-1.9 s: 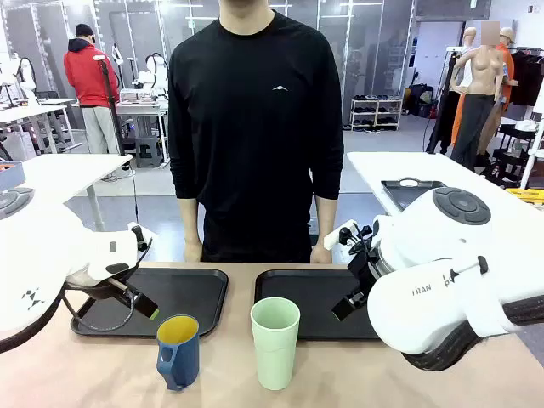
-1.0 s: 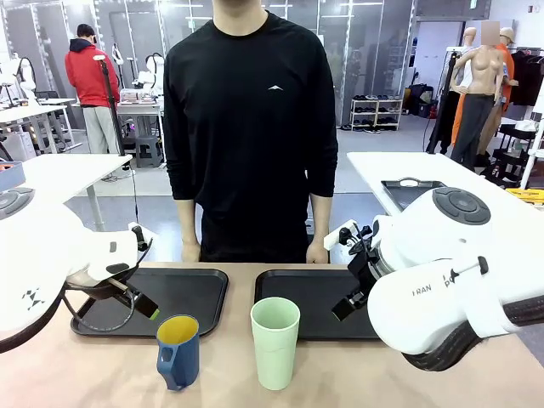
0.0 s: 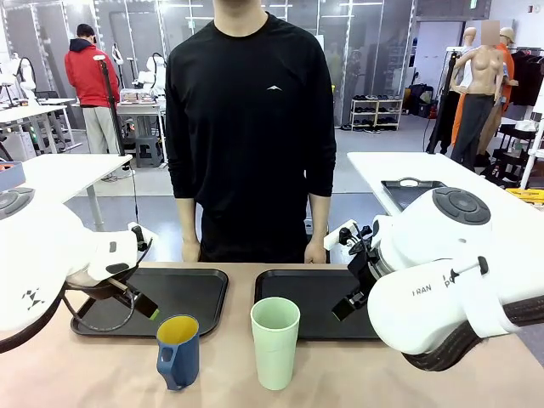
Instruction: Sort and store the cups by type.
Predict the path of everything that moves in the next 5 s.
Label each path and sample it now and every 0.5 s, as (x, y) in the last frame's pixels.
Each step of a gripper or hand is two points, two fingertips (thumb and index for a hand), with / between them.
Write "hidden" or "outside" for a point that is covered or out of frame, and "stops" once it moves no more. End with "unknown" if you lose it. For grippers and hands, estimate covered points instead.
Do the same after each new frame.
hand on the left: (197, 267)/(192, 278) (196, 267)/(191, 278) (196, 268)/(191, 279) (196, 268)/(191, 279) (196, 268)/(191, 279) (197, 269)/(192, 280) (197, 269)/(192, 280) (197, 269)/(192, 280) (196, 267)/(191, 278) (192, 265)/(188, 276) (186, 266)/(181, 277)
hand on the right: (307, 267)/(313, 278) (306, 267)/(312, 278) (304, 267)/(310, 278) (304, 268)/(310, 279) (304, 268)/(310, 279) (304, 269)/(310, 280) (304, 269)/(310, 280) (304, 269)/(310, 280) (264, 201)/(277, 209) (257, 188)/(271, 215) (252, 213)/(269, 244)
robot's left gripper: (153, 315)/(126, 296) (153, 294)/(124, 276) (154, 260)/(114, 251) (158, 261)/(116, 255) (141, 262)/(101, 254) (97, 282)/(61, 275) (98, 289)/(62, 286) stops
robot's right gripper: (367, 293)/(338, 314) (373, 270)/(341, 290) (389, 235)/(346, 249) (389, 237)/(343, 249) (405, 233)/(361, 245) (436, 257)/(396, 264) (432, 273)/(394, 278) stops

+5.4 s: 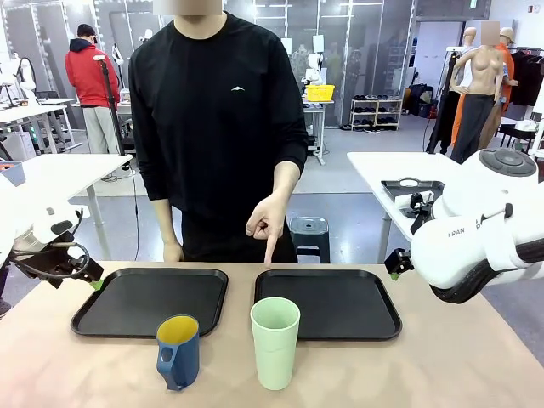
hand on the left: (181, 267)/(176, 278) (186, 270)/(181, 281) (190, 272)/(185, 283) stops
hand on the right: (249, 234)/(267, 267) (254, 236)/(271, 271) (258, 238)/(275, 273) (260, 236)/(277, 271) (261, 234)/(277, 269) (260, 234)/(277, 268) (260, 235)/(276, 269) stops
robot's right gripper: (432, 272)/(394, 276) (432, 272)/(394, 276) (418, 272)/(384, 284) (397, 273)/(378, 299) (401, 284)/(395, 316) (412, 283)/(410, 317) (405, 291)/(410, 326) (388, 307)/(400, 342) (360, 315)/(373, 352) (345, 326)/(357, 361) (343, 324)/(354, 358)

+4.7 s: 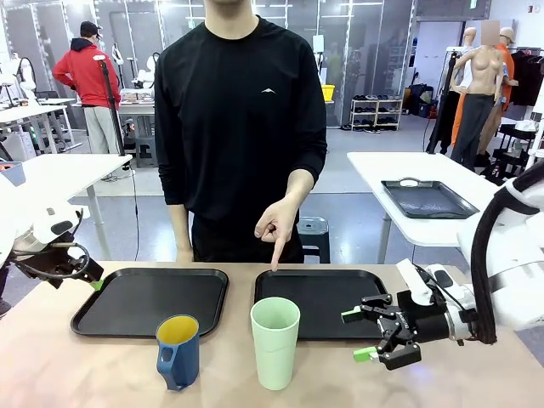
light green cup: (275, 343) (275, 343) (275, 343) (274, 344) (272, 344) (269, 346) (267, 347) (264, 346) (264, 341) (268, 332) (270, 332)
hand on the right: (258, 236)/(274, 271) (256, 237)/(273, 271) (256, 237)/(272, 272) (254, 238)/(270, 273) (253, 238)/(269, 274) (254, 238)/(269, 273) (254, 238)/(269, 273) (255, 238)/(270, 274) (300, 255)/(306, 258) (304, 258)/(310, 263) (305, 258)/(311, 264)
robot's right gripper: (343, 321)/(353, 355) (342, 323)/(353, 358) (316, 326)/(324, 359) (292, 330)/(300, 363) (279, 333)/(286, 366) (268, 335)/(274, 368) (259, 334)/(263, 365) (254, 340)/(257, 361) (255, 332)/(259, 361) (257, 323)/(262, 357) (260, 322)/(265, 355)

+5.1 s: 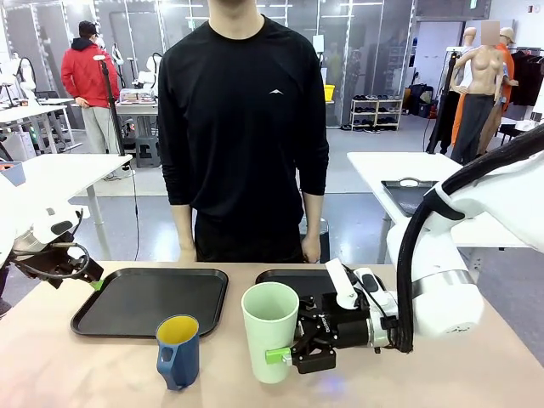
light green cup: (270, 331) (269, 332) (269, 332) (269, 332) (269, 332) (271, 323) (286, 279) (306, 257) (314, 255) (313, 272) (313, 280)
hand on the right: (305, 258)/(311, 264) (295, 253)/(302, 259) (279, 236)/(290, 248) (273, 204)/(289, 234) (272, 215)/(289, 246) (269, 217)/(286, 247) (272, 219)/(285, 248) (272, 220)/(285, 251) (272, 220)/(285, 252) (274, 219)/(286, 252) (276, 223)/(287, 251)
robot's right gripper: (260, 322)/(265, 355) (259, 323)/(264, 356) (259, 323)/(264, 356) (259, 323)/(264, 356) (259, 323)/(264, 356) (261, 315)/(265, 348) (281, 270)/(281, 295) (305, 246)/(302, 265) (309, 250)/(307, 268) (307, 270)/(306, 288) (310, 273)/(307, 293)

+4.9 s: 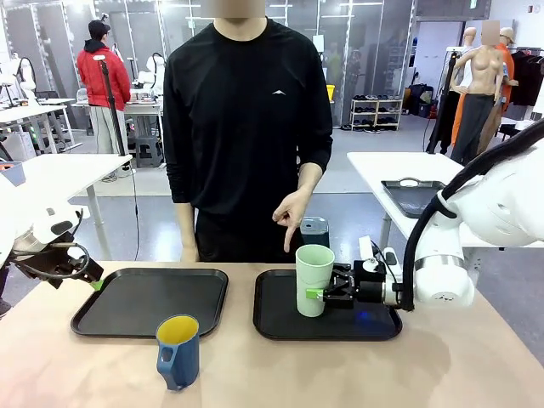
hand on the left: (197, 270)/(192, 281) (197, 270)/(192, 281) (197, 270)/(192, 281) (197, 270)/(192, 281) (198, 270)/(192, 281) (198, 270)/(193, 281) (198, 270)/(193, 281) (197, 269)/(192, 280) (193, 241)/(187, 248) (175, 105)/(164, 96) (181, 200)/(176, 226)
hand on the right: (275, 219)/(286, 252) (282, 236)/(292, 243) (303, 253)/(309, 264) (303, 259)/(309, 270) stops
robot's right gripper: (309, 274)/(307, 293) (314, 273)/(311, 293) (329, 272)/(325, 291) (346, 279)/(344, 298) (363, 280)/(360, 298) (361, 281)/(359, 299) (361, 281)/(359, 299) (361, 281)/(359, 299) (390, 280)/(387, 305) (424, 290)/(426, 324) (428, 288)/(430, 322)

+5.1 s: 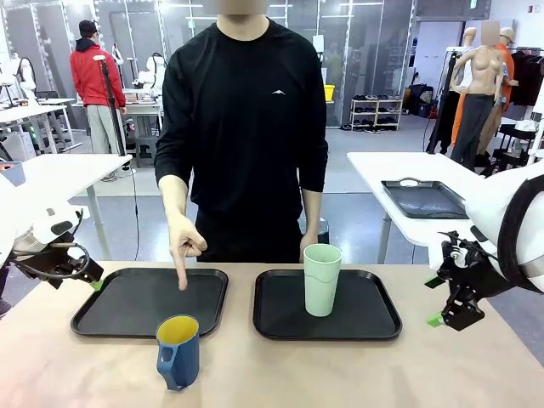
hand on the left: (186, 249)/(183, 289) (184, 246)/(179, 286) (183, 247)/(178, 288) (187, 249)/(181, 291) (190, 251)/(183, 293) (191, 251)/(182, 293) (193, 250)/(184, 292) stops
hand on the right: (302, 259)/(309, 269) (301, 253)/(308, 258) (299, 256)/(306, 261) (303, 260)/(310, 267) (310, 262)/(317, 272) stops
robot's left gripper: (98, 287)/(62, 284) (98, 287)/(62, 284) (98, 287)/(62, 284) (96, 289)/(62, 283) (68, 307)/(50, 284) (47, 333)/(52, 301) (54, 336)/(59, 306) (59, 342)/(70, 309) (83, 361)/(105, 325) (103, 380)/(127, 341) (111, 354)/(129, 318)

